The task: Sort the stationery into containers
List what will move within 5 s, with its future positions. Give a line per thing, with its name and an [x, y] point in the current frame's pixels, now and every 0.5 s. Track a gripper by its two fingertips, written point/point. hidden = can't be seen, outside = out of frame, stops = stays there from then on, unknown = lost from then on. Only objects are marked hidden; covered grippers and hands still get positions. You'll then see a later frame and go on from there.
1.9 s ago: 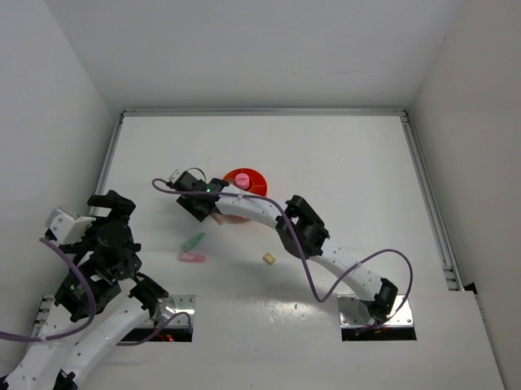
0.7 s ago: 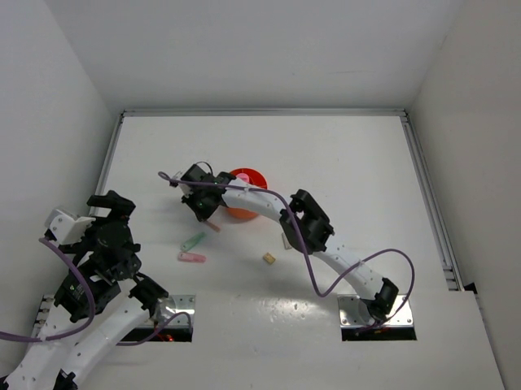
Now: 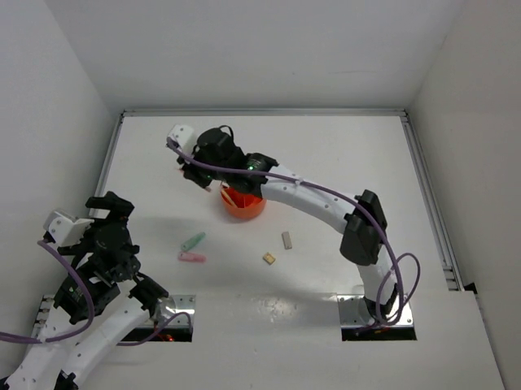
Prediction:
peach highlighter pen: [195, 180] [201, 185] [207, 190] [213, 196] [215, 194] [219, 193] [222, 195] [227, 194] hidden [230, 193] [230, 193]
robot's left gripper: [91, 220]/[110, 191] [92, 219]/[112, 190] [93, 218]/[113, 190] [94, 218]/[115, 190] [95, 218]/[116, 190] [96, 217]/[118, 190] [96, 217]/[119, 190] [96, 217]/[119, 190] [96, 217]/[119, 190] [146, 190]/[146, 190] [195, 205]/[218, 210]
robot's right gripper: [188, 173]/[188, 172] [227, 182]/[228, 182] [206, 187]/[206, 187] [207, 193]/[207, 192] [208, 191]/[208, 190] [213, 188]/[214, 188] [216, 192]/[216, 190] [217, 193]/[218, 189] [221, 199]/[222, 193] [218, 180]/[218, 180] [257, 182]/[257, 181]

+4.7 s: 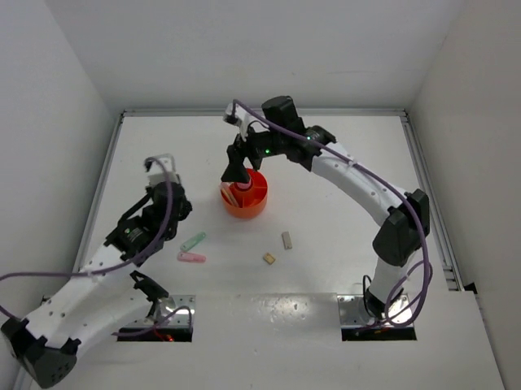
robot's left gripper: [175, 192]/[183, 190] [202, 213]/[217, 219] [201, 218]/[217, 227] [194, 201]/[212, 210] [117, 199]/[145, 182] [109, 206]/[136, 187] [98, 209]/[123, 190] [100, 208]/[125, 189] stops
robot's right gripper: [223, 178]/[230, 159] [269, 186]/[273, 180] [277, 185]/[280, 179] [275, 190]/[282, 173] [242, 222]/[239, 215] [201, 224]/[192, 213] [202, 245]/[191, 235] [200, 246]/[189, 236] [199, 245]/[195, 242] [194, 228]/[192, 224] [199, 206]/[197, 201]

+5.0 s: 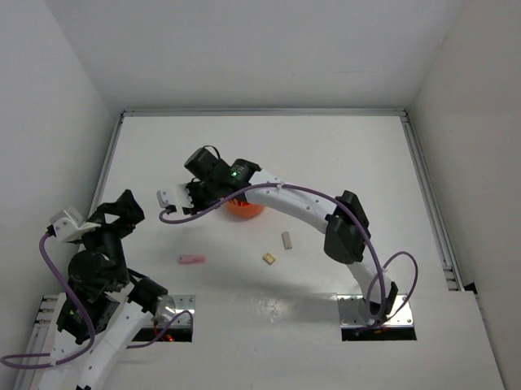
robot's right gripper: [199, 206]/[197, 200] [238, 204]/[236, 198] [264, 202]/[262, 196] [261, 195]/[258, 191] [260, 194]/[257, 190] [262, 199]/[254, 190] [247, 191]/[247, 191] [197, 244]/[193, 229] [188, 251]/[185, 236] [184, 257]/[182, 241] [186, 269]/[184, 256]

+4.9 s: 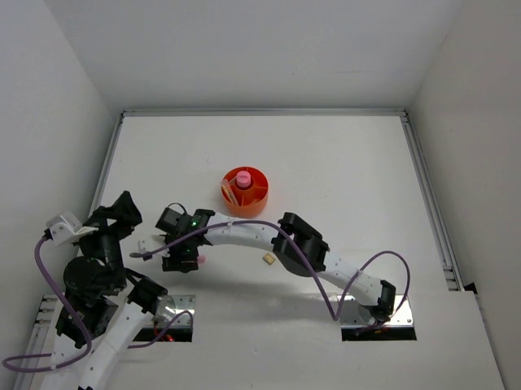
pink translucent cutter: [191, 259] [194, 258] [207, 235] hidden hidden hidden hidden hidden hidden hidden hidden
robot's left gripper: [104, 204]/[127, 190] [103, 204]/[126, 190] [100, 206]/[123, 192] [106, 202]/[129, 188] [133, 190]/[160, 181] [139, 189]/[166, 181] stops
robot's right gripper: [186, 268]/[183, 253] [185, 264]/[185, 259] [205, 232]/[204, 227] [201, 176]/[202, 171] [257, 151]/[262, 146] [264, 199]/[264, 193] [250, 202]/[247, 197] [252, 212]/[248, 208] [248, 211]/[244, 207] [248, 210]/[243, 205] [250, 206]/[244, 200]

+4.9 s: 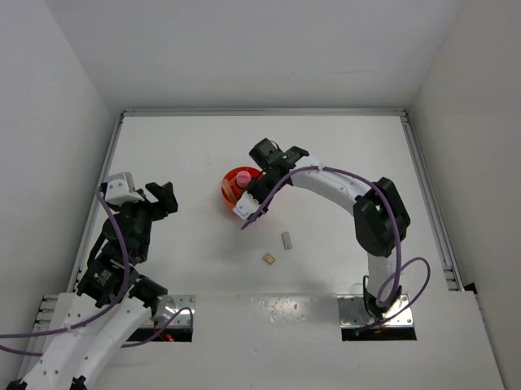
robot's left gripper: [143, 188]/[170, 182] [143, 188]/[170, 182] [203, 189]/[204, 189] [202, 192]/[222, 199] stops
robot's right gripper: [249, 207]/[243, 202] [251, 202]/[248, 199] [272, 172]/[272, 172] [283, 233]/[297, 221] [283, 235]/[294, 229] [285, 235]/[294, 230] [289, 231]/[294, 229] [289, 226]/[298, 220] [301, 249]/[292, 236] [294, 241]/[284, 232] [294, 241]/[285, 234]

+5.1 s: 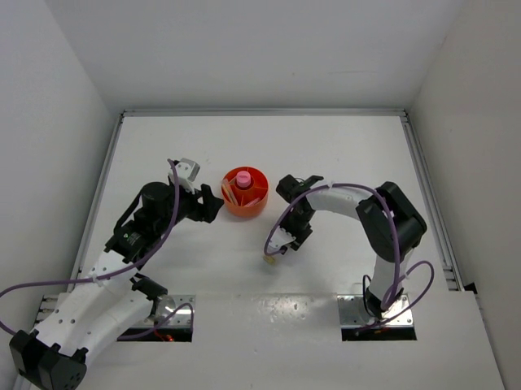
robot's right gripper: [296, 243]/[287, 236] [290, 229]/[290, 229] [276, 170]/[277, 168] [261, 168]/[262, 166] [258, 180]/[261, 176] [265, 173]/[265, 173] [299, 262]/[285, 244] [277, 263]/[265, 249] [272, 260]/[267, 254] [271, 233]/[270, 226] [286, 178]/[290, 172]

